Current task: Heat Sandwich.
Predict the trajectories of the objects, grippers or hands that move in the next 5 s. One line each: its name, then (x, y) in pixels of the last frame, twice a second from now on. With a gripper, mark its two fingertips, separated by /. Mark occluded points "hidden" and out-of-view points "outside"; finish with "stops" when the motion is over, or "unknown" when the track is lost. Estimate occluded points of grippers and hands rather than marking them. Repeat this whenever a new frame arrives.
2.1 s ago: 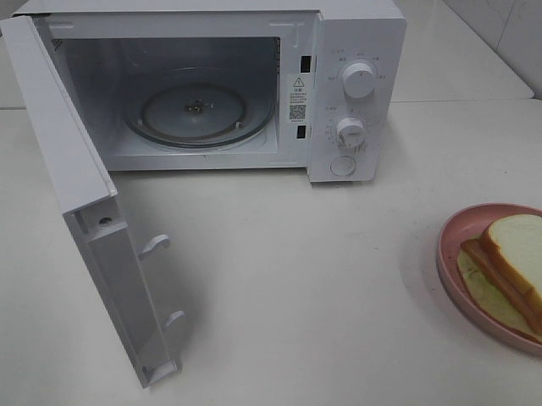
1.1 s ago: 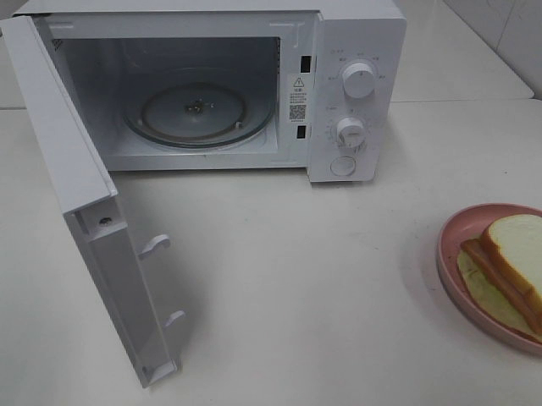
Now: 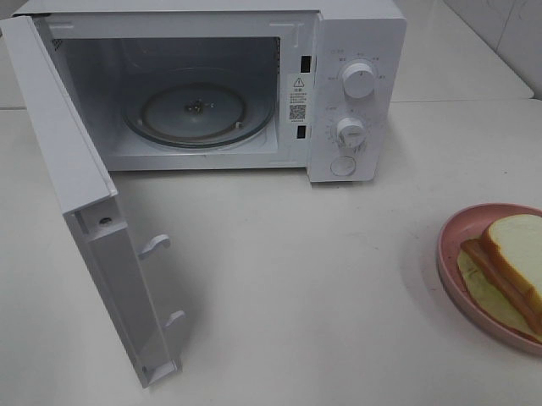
white microwave door: (80, 176) (80, 176) (80, 176) (80, 176) (80, 176) (80, 176) (80, 176) (98, 170) (117, 165) (135, 159) (158, 139)
black robot gripper: outside outside outside outside outside outside outside outside outside (95, 151)/(102, 200) (149, 134)/(171, 175)

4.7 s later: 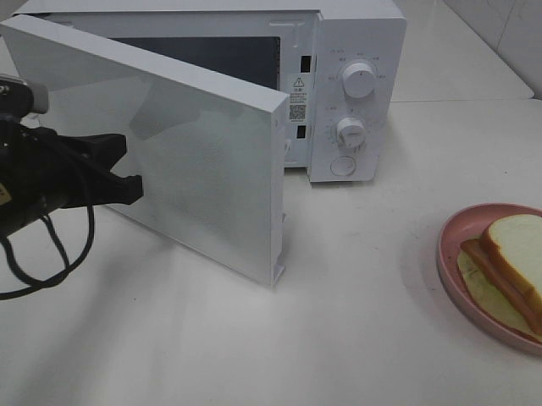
white microwave door: (154, 147) (161, 132) (169, 116) (173, 107) stops
black robot gripper: (124, 144)/(141, 188) (170, 125)/(197, 163) (216, 106)/(253, 138) (244, 94)/(288, 123) (253, 90)/(297, 119) (261, 86)/(307, 115) (252, 100)/(301, 132) (236, 135)/(275, 168) (224, 173)/(247, 206) outside outside

